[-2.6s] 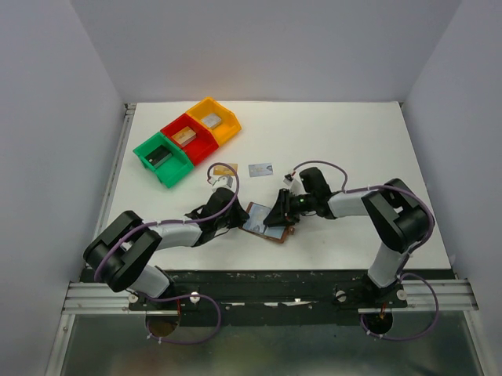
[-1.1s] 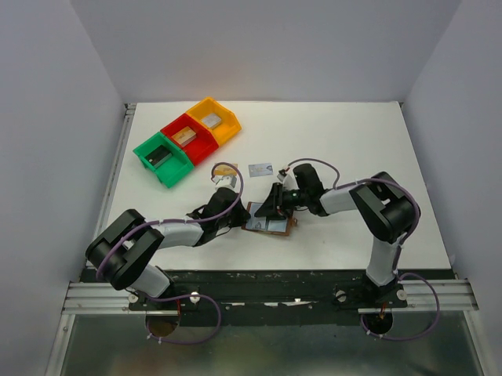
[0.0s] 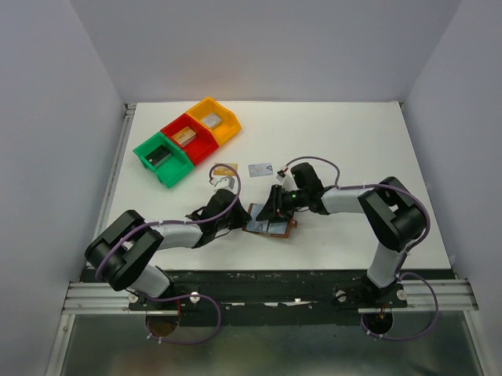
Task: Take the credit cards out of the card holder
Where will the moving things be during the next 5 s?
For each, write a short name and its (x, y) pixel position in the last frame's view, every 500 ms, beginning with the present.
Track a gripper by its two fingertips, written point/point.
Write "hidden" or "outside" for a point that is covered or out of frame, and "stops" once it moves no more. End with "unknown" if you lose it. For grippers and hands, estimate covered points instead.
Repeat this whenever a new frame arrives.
brown card holder: (269, 221) (268, 221) (268, 221) (267, 221) (264, 221) (259, 226) stops
silver credit card: (259, 219) (263, 219) (267, 219) (269, 219) (273, 219) (278, 217) (273, 209) (265, 230) (264, 233) (262, 228) (244, 203)
robot's left gripper: (250, 217)/(250, 217) (250, 217)/(250, 217) (249, 217)/(249, 217) (249, 218)/(249, 218) (245, 221)/(245, 221) (237, 226)/(239, 226) (232, 204)/(249, 207) (250, 211)/(257, 223) (257, 224)/(258, 227) (259, 226)/(259, 226) (233, 201)/(233, 201)
robot's right gripper: (257, 219)/(261, 222) (259, 219)/(264, 222) (264, 219)/(267, 221) (268, 221)/(269, 221) (271, 221)/(271, 221) (281, 220)/(281, 220) (274, 214)/(274, 214) (265, 235)/(265, 235) (265, 239)/(265, 239) (264, 241)/(264, 235) (257, 210)/(261, 203)

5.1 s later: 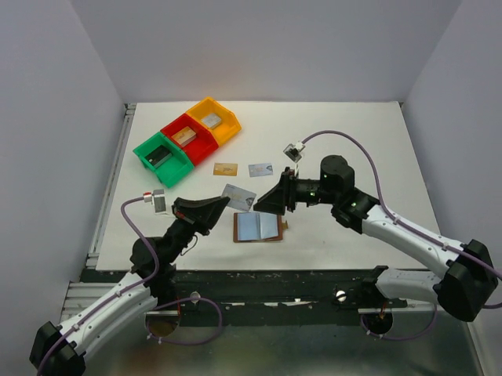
silver credit card: (238, 197) (246, 183) (254, 168) (263, 157) (268, 186) (263, 187) (260, 185) stops
robot's left gripper: (228, 197)/(228, 197) (222, 193)/(222, 193) (221, 190)/(222, 195) (196, 187)/(207, 188) (218, 206)/(236, 206) (223, 209)/(240, 212) (225, 210)/(242, 212) (226, 211)/(243, 213) (224, 213)/(244, 213) (225, 218)/(246, 216) (222, 222)/(243, 220)
robot's right gripper: (254, 208)/(258, 202) (245, 197)/(246, 194) (245, 197)/(245, 197) (271, 158)/(271, 158) (273, 181)/(273, 181) (269, 185)/(269, 185) (268, 182)/(271, 183) (276, 180)/(281, 182) (278, 203)/(288, 202) (283, 222)/(295, 220) (286, 220)/(286, 220)

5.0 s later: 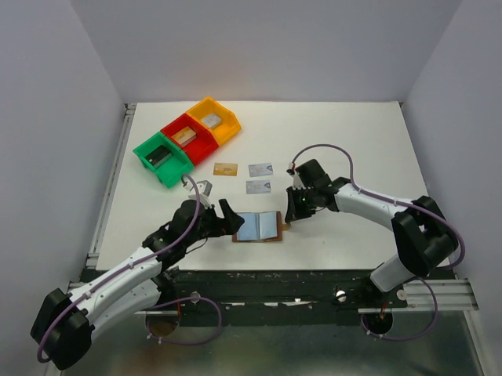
robot's left gripper: (222, 221)/(243, 219) (232, 222)/(250, 222) (233, 227)/(250, 227) (232, 230)/(249, 229) (230, 229)/(248, 228) (239, 228)/(253, 229) (250, 224)/(261, 226) (259, 222)/(270, 226) (263, 224)/(274, 229) (258, 220)/(271, 225) (251, 210)/(264, 213)

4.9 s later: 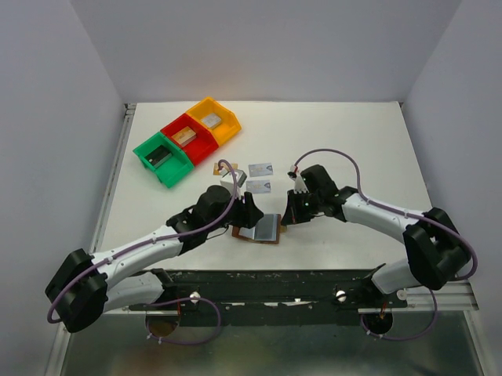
robot's left gripper: (250, 210)/(264, 214) (259, 215)/(272, 218) (259, 219)/(271, 223) (258, 221)/(271, 224) (257, 222)/(271, 225) (255, 221)/(268, 224) (243, 216)/(258, 218) (248, 218)/(261, 221) (250, 219)/(262, 222) (250, 220)/(262, 223) (253, 220)/(266, 223)
robot's right gripper: (282, 222)/(282, 222) (281, 222)/(281, 222) (280, 221)/(280, 221) (280, 220)/(280, 220) (280, 220)/(280, 220) (280, 220)/(280, 220) (280, 220)/(280, 220) (281, 222)/(281, 222) (284, 225)/(284, 225) (285, 226)/(293, 225) (271, 220)/(279, 219)

